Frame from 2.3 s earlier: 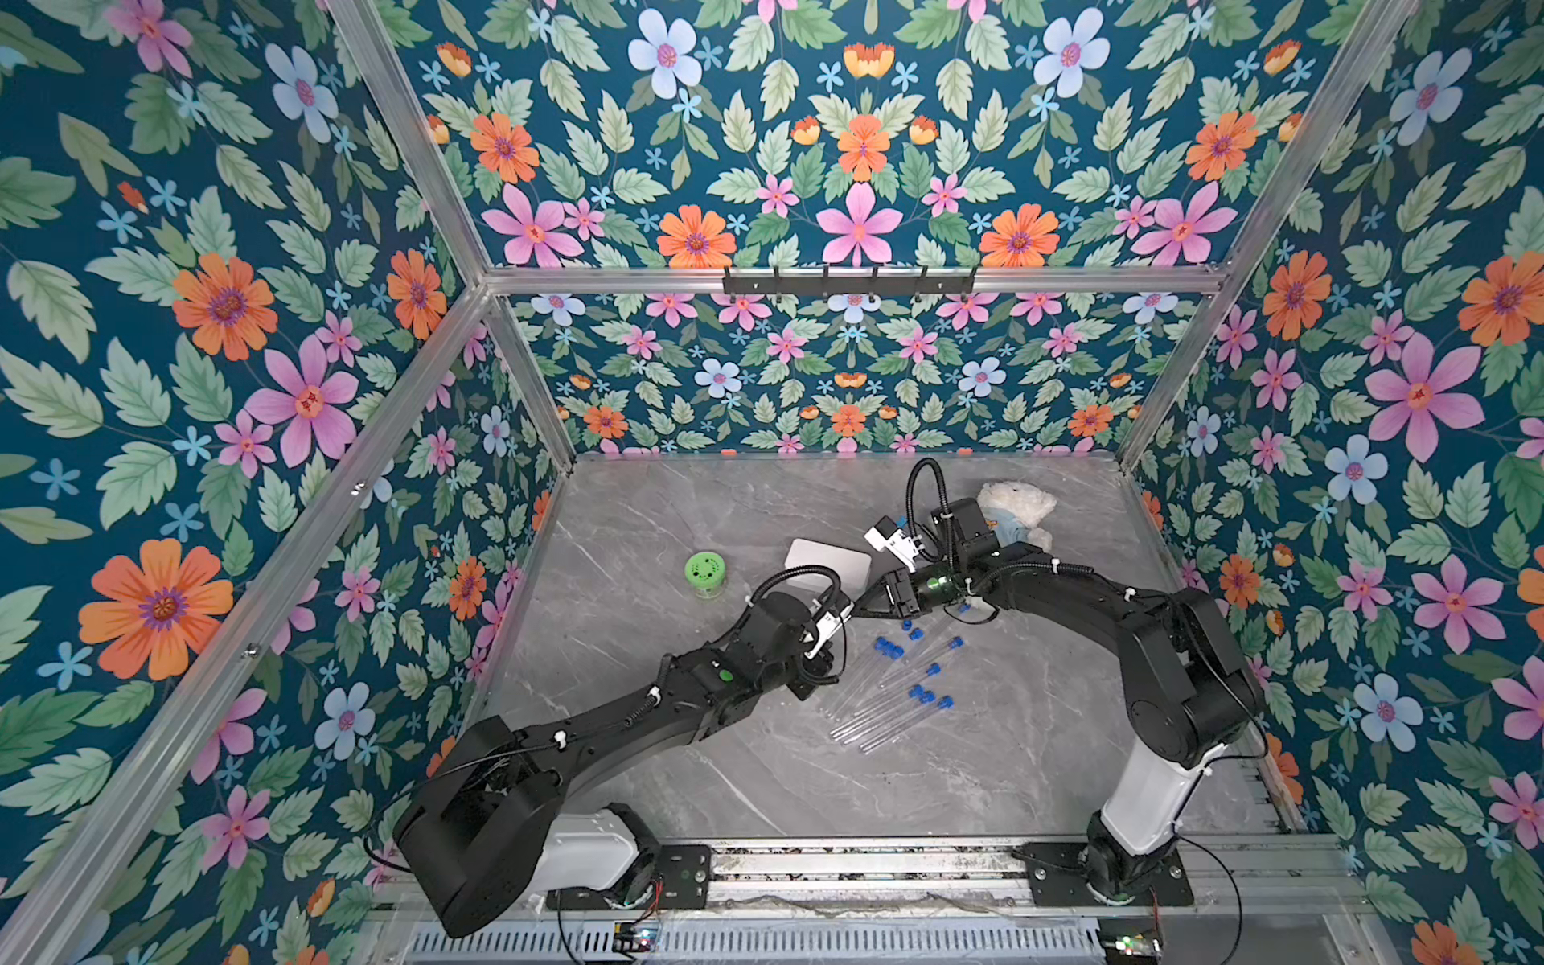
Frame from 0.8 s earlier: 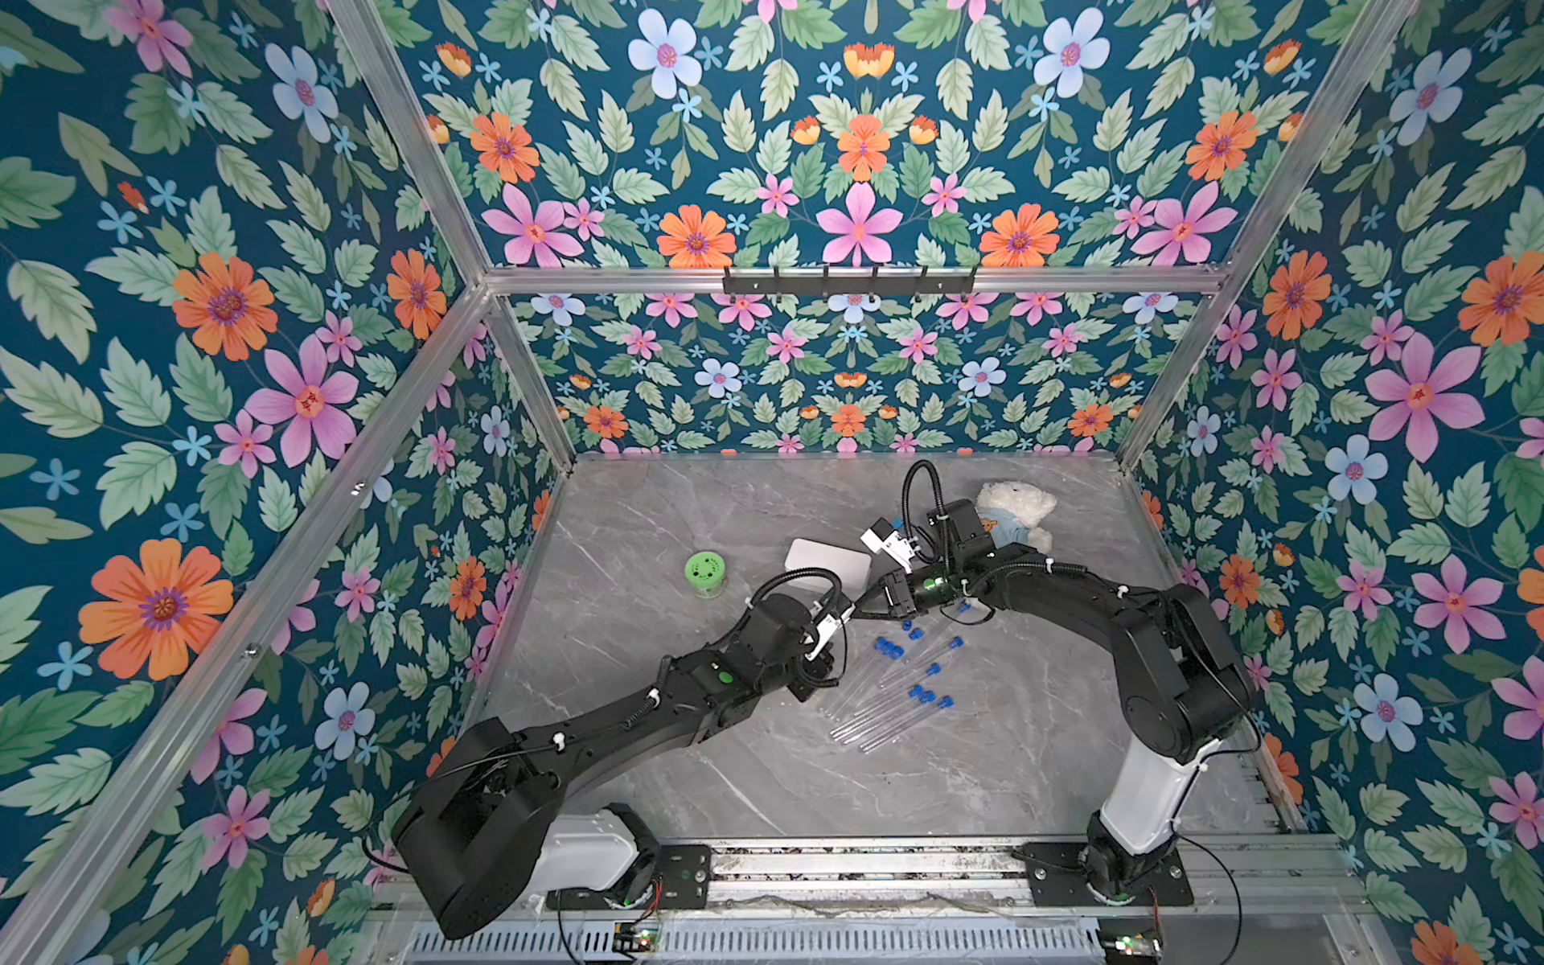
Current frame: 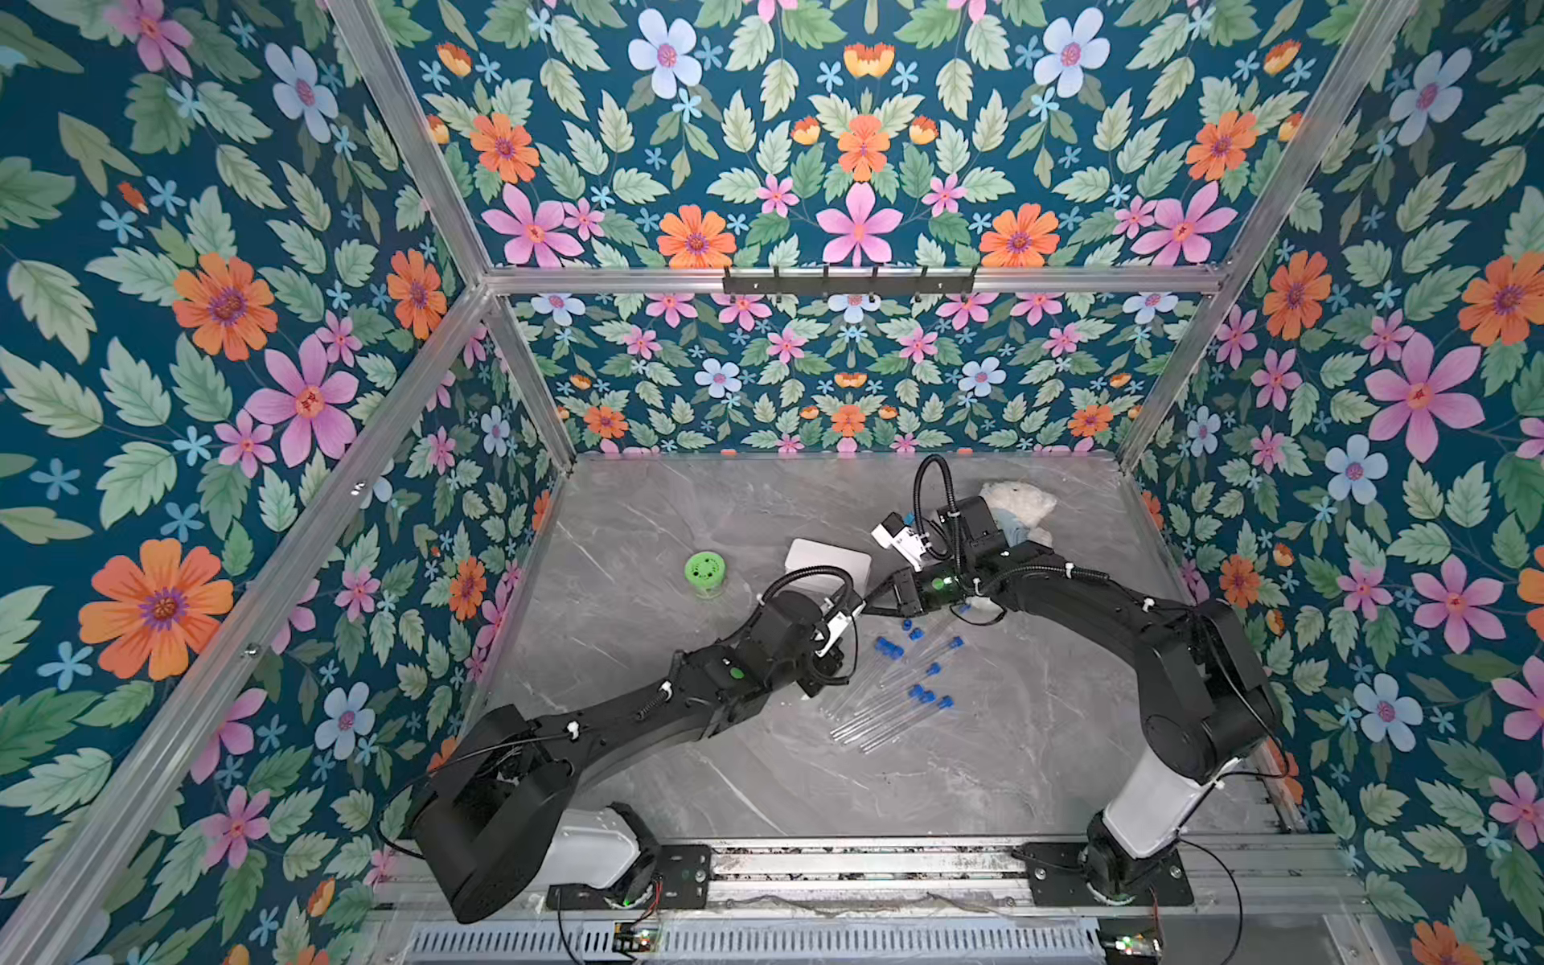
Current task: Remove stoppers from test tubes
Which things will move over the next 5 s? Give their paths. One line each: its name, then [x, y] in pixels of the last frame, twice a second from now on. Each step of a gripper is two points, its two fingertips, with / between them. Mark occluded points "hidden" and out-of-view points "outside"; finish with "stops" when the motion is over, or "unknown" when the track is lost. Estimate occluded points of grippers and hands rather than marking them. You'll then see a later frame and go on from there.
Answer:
clear test tube: [830, 630] [837, 625] [834, 627] [830, 629] [824, 635] [817, 643] [808, 652] [800, 664] stops
blue stopper: [864, 601] [873, 598] [881, 589] [889, 580] [895, 596] [900, 609] [905, 620] stops
robot's left gripper: [833, 634]/[838, 640] [840, 631]/[845, 636] [844, 629]/[849, 634] [826, 649]/[830, 655] [815, 650]/[820, 655] [810, 650]/[815, 655] stops
robot's right gripper: [862, 606]/[864, 606] [873, 603]/[875, 602] [879, 599]/[881, 599] [889, 579]/[891, 579] [892, 601]/[897, 600] [900, 614]/[904, 613] [901, 618]/[906, 616] [901, 619]/[907, 617] [900, 619]/[908, 616] [897, 618]/[912, 612] [899, 607]/[928, 601]

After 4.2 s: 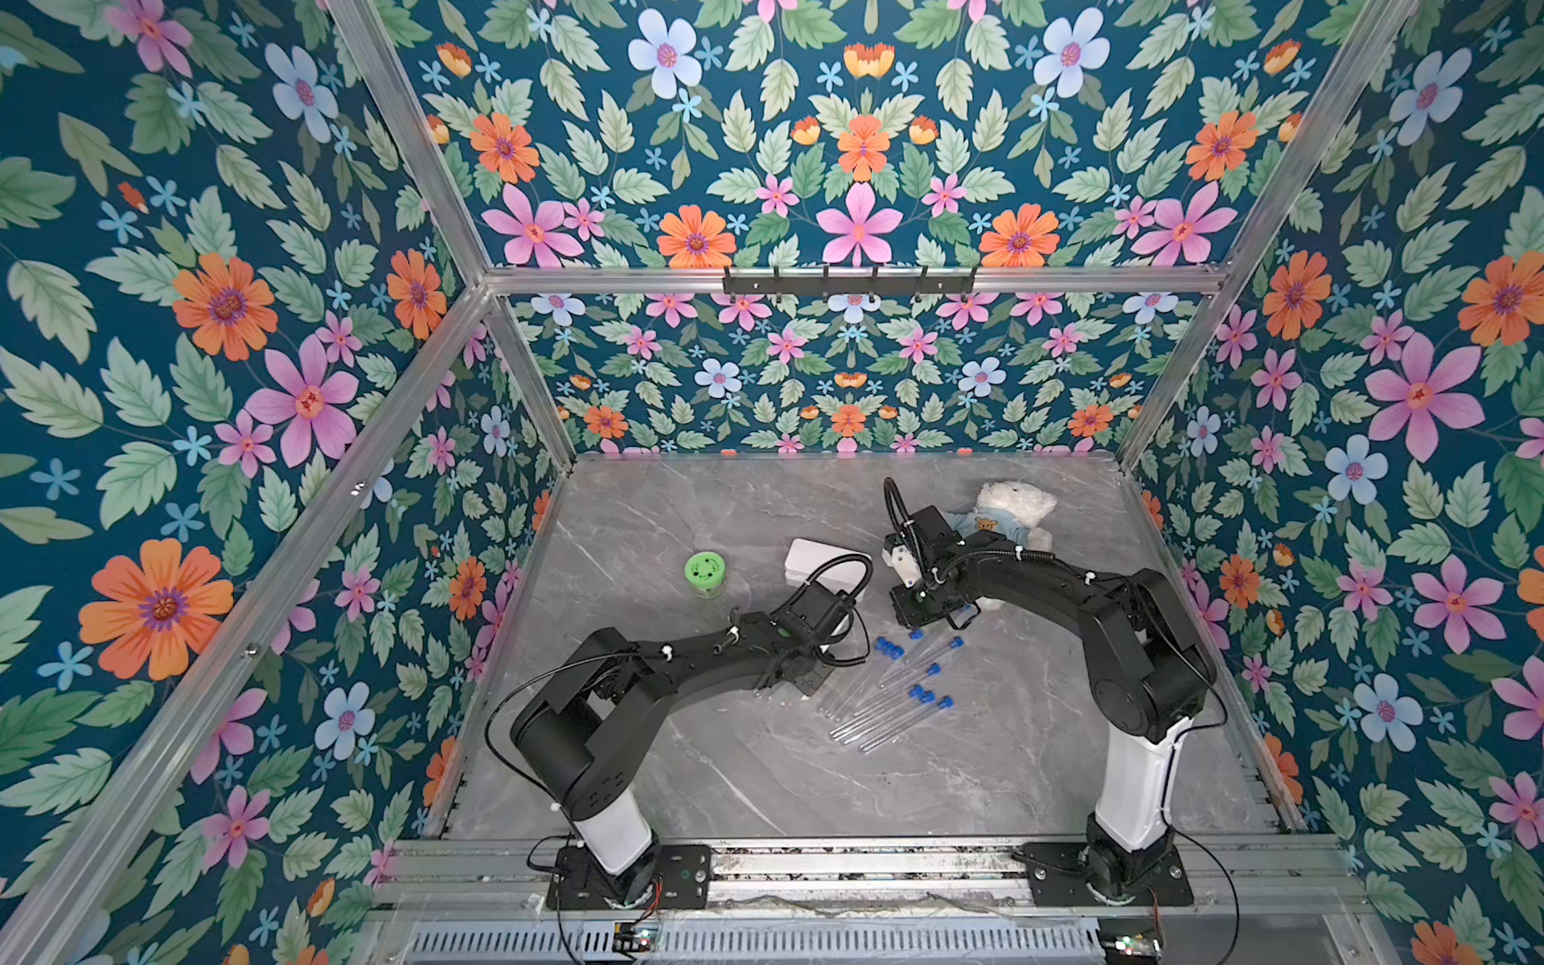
robot's left gripper: [808, 655]/[813, 660] [805, 658]/[810, 662] [806, 657]/[810, 662] [805, 654]/[815, 662] [805, 645]/[818, 657] [816, 645]/[831, 659] [839, 656]/[854, 671] [852, 660]/[865, 675] [852, 658]/[862, 670] stops
robot's right gripper: [899, 620]/[909, 616] [897, 616]/[915, 609] [899, 603]/[932, 597] [904, 593]/[940, 589] [904, 585]/[943, 581] [902, 582]/[942, 580] [907, 575]/[945, 579] stops

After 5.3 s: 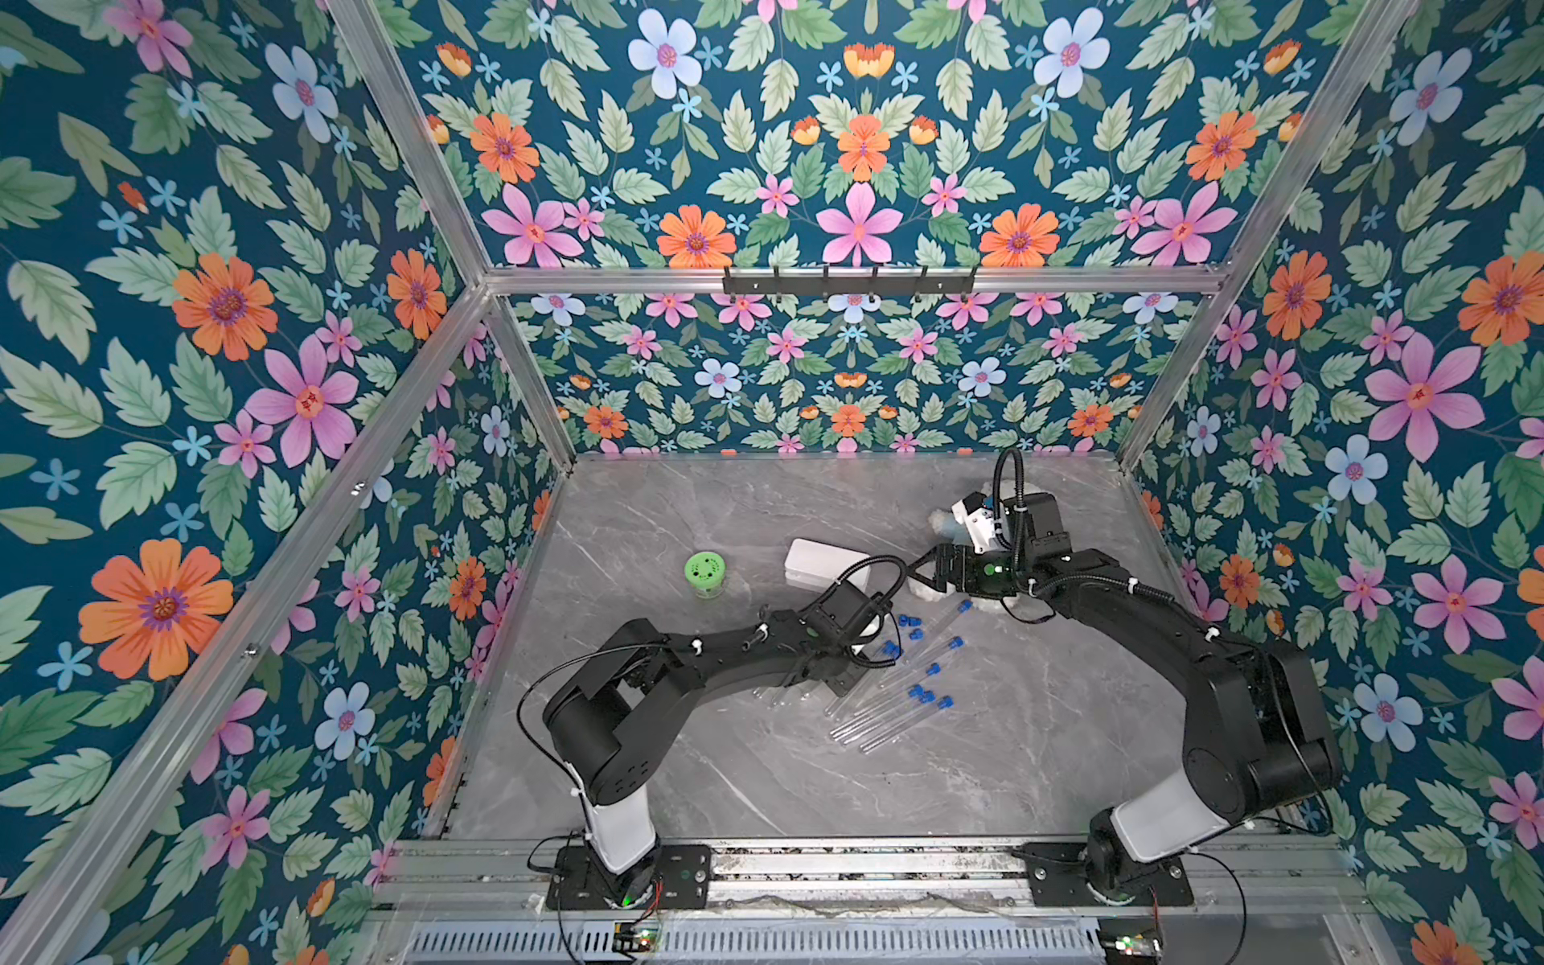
clear test tube: [844, 671] [830, 644] [827, 642] [823, 640] [823, 639] [823, 639] [823, 639] [823, 639] [824, 638] [831, 633] [836, 630]
blue stopper: [876, 639] [859, 618] [856, 615] [852, 613] [852, 613] [852, 613] [852, 613] [852, 612] [855, 609] [862, 604] [868, 601]
robot's left gripper: [847, 658]/[852, 662] [825, 647]/[830, 651] [819, 641]/[824, 646] [823, 641]/[828, 646] [825, 642]/[830, 648] stops
robot's right gripper: [909, 571]/[945, 576] [881, 581]/[912, 581] [861, 601]/[879, 602] [855, 603]/[867, 605] [851, 607]/[860, 609] [848, 609]/[855, 610] [848, 610]/[853, 611] [848, 610]/[852, 611] [850, 611]/[852, 612] [860, 604]/[862, 604] [865, 605]/[867, 605]

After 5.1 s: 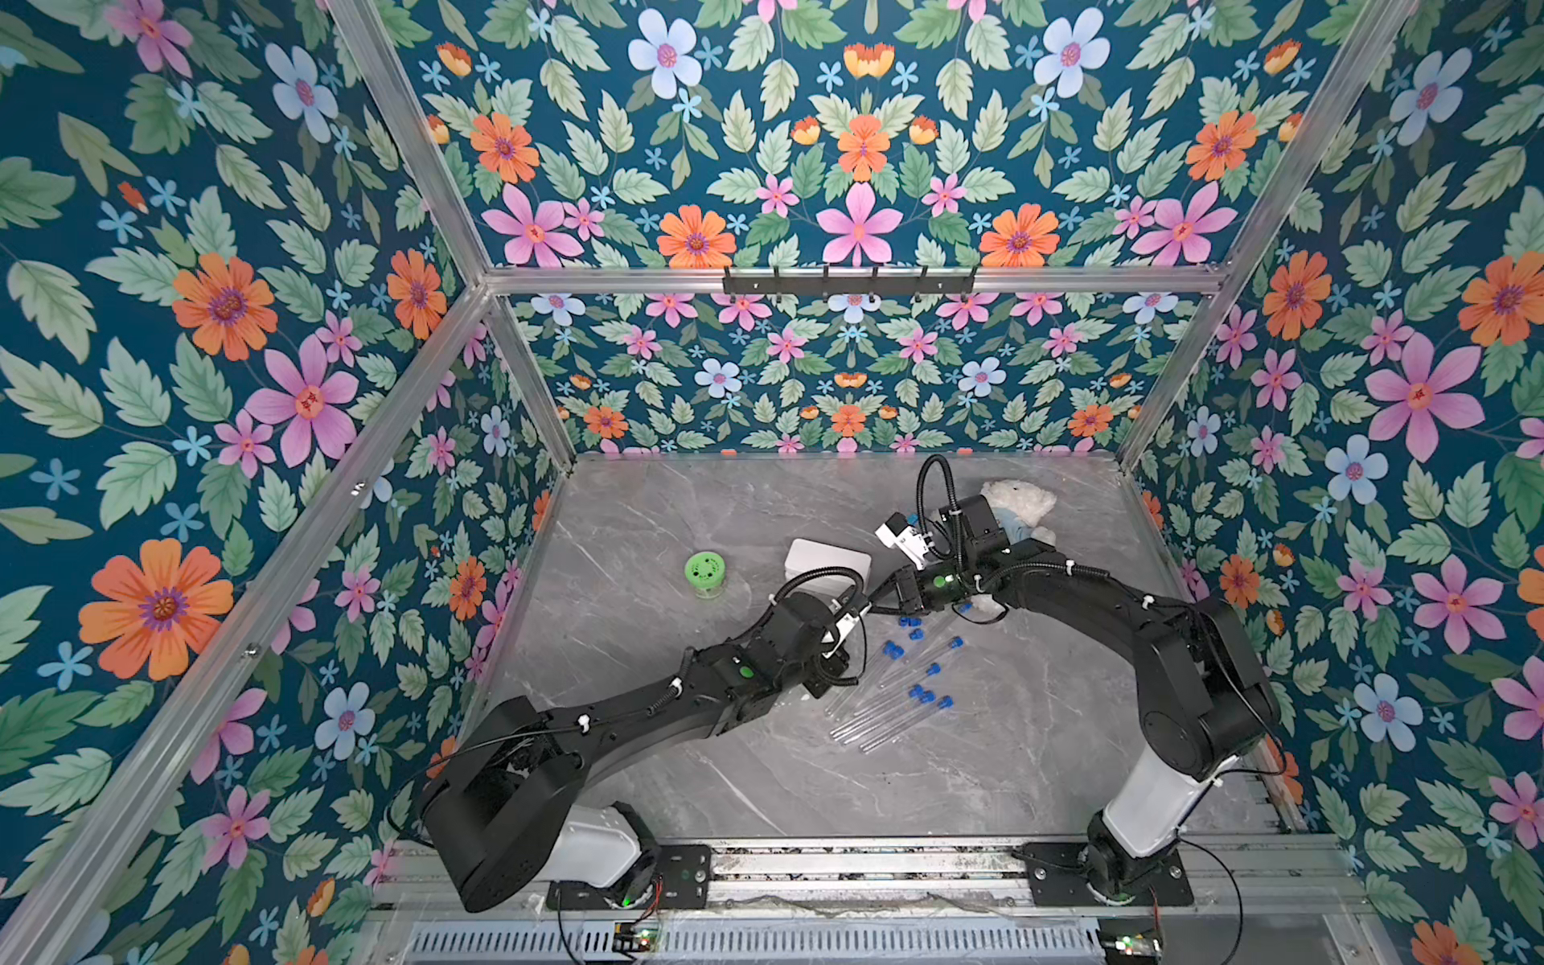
clear test tube: [837, 630] [842, 630] [845, 633] [836, 649] [828, 662] [821, 675] stops
blue stopper: [868, 601] [874, 601] [880, 599] [885, 597] [887, 615] [893, 623] stops
robot's left gripper: [836, 637]/[841, 642] [840, 637]/[845, 642] [838, 645]/[843, 650] [826, 663]/[831, 668] stops
robot's right gripper: [865, 605]/[868, 605] [870, 603]/[873, 603] [880, 597]/[883, 597] [883, 594]/[887, 593] [884, 613]/[889, 612] [891, 620]/[897, 619] [891, 622]/[901, 619] [891, 617]/[904, 613] [899, 608]/[917, 604] [909, 593]/[929, 590] [911, 583]/[936, 581]

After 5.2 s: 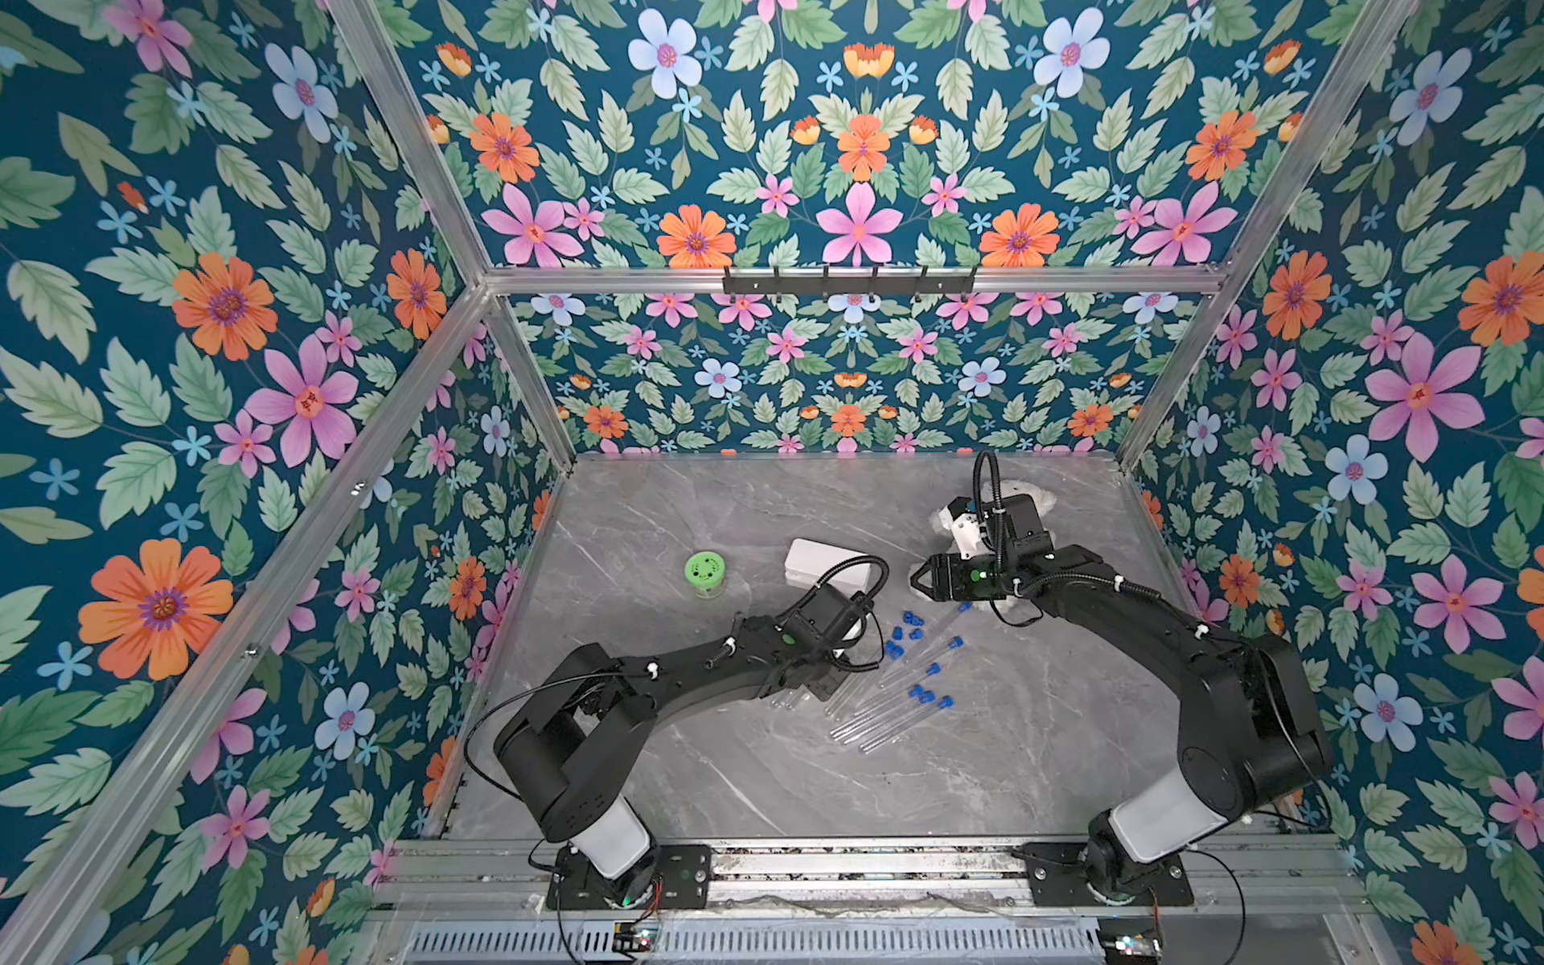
clear test tube: [856, 683] [856, 683] [856, 683] [856, 683] [856, 683] [855, 680] [846, 668] [833, 648] stops
blue stopper: [890, 649] [890, 649] [890, 649] [890, 649] [890, 649] [888, 646] [879, 636] [862, 621] [857, 616] stops
robot's left gripper: [826, 656]/[836, 666] [849, 663]/[860, 675] [854, 666]/[864, 677] [854, 667]/[865, 679] [856, 670]/[863, 677] [857, 669]/[863, 676] [850, 656]/[855, 661] [824, 651]/[830, 657] stops
robot's right gripper: [912, 581]/[939, 580] [913, 574]/[941, 576] [913, 573]/[942, 576] [914, 573]/[943, 577] [914, 572]/[945, 576] [915, 571]/[947, 575] [914, 571]/[946, 575] [888, 576]/[913, 578] [873, 590]/[896, 591] stops

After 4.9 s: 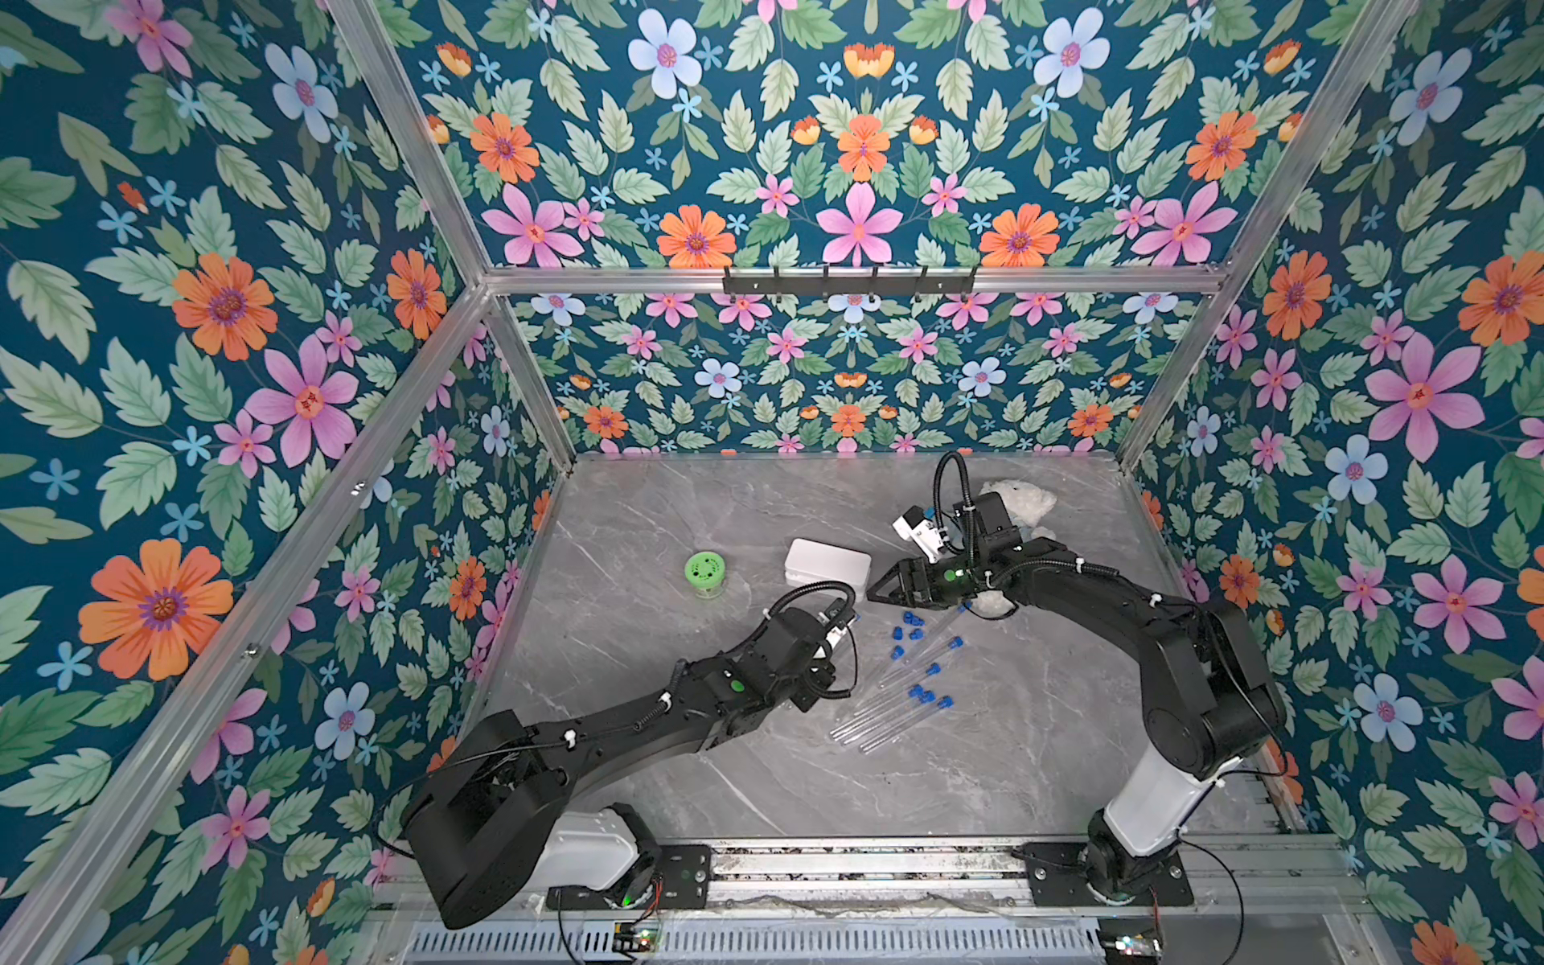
robot's right gripper: [869, 595]/[889, 596] [868, 596]/[887, 598] [867, 597]/[885, 599] [862, 599]/[876, 601] [854, 605]/[864, 606] [851, 609]/[859, 610] [852, 612]/[858, 613] [853, 613]/[858, 613] [854, 613]/[857, 613] [857, 611]/[860, 611] [869, 601]/[871, 602]

